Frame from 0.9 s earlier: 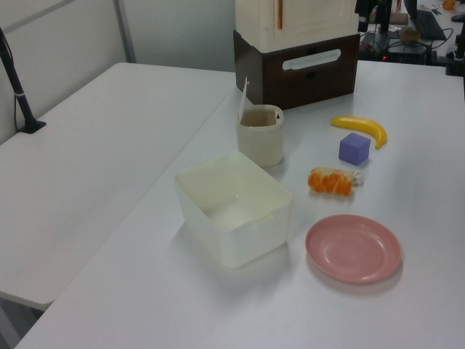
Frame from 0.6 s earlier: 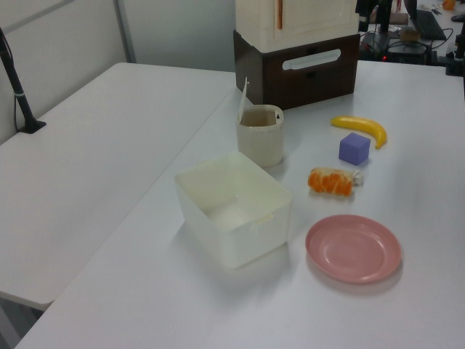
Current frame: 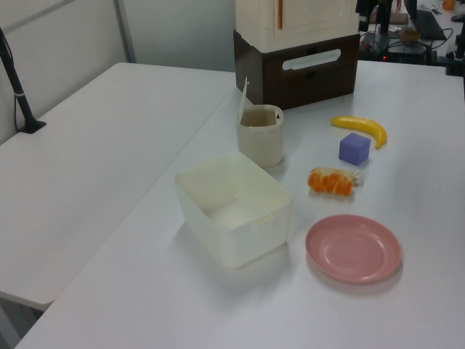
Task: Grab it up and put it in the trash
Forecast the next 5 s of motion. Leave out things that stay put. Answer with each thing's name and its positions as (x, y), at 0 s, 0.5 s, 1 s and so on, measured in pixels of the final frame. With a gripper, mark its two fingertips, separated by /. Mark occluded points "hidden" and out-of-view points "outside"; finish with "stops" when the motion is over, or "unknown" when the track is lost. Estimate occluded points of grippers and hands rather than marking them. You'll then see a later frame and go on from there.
gripper: (380, 22)/(364, 31) (380, 22)/(364, 31) (380, 23)/(363, 31) (373, 27)/(355, 35) (373, 26)/(354, 35) (372, 27)/(353, 36) (375, 31)/(357, 40) (378, 65)/(366, 80) (382, 90)/(375, 110) (375, 117)/(372, 139) (368, 147)/(367, 171)

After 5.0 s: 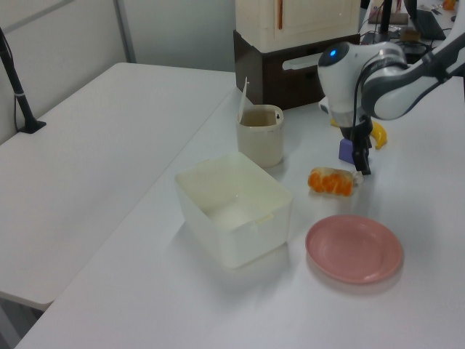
small crumpled white paper ball: (357, 178) (357, 178) (355, 181) (357, 181) (346, 163) (324, 109) (298, 102) (276, 98) (268, 103) hidden hidden
orange-topped bread roll: (331, 182) (331, 182) (329, 183) (330, 181) (322, 174) (323, 170) stops
gripper: (368, 149)/(367, 173) (364, 157)/(364, 182) (355, 164)/(357, 184) (357, 168)/(359, 182) (353, 163)/(353, 171) (329, 106)/(326, 111) (301, 102)/(296, 106) (278, 97)/(272, 100) (272, 102)/(265, 105) (280, 95)/(257, 105) (320, 50)/(295, 57)

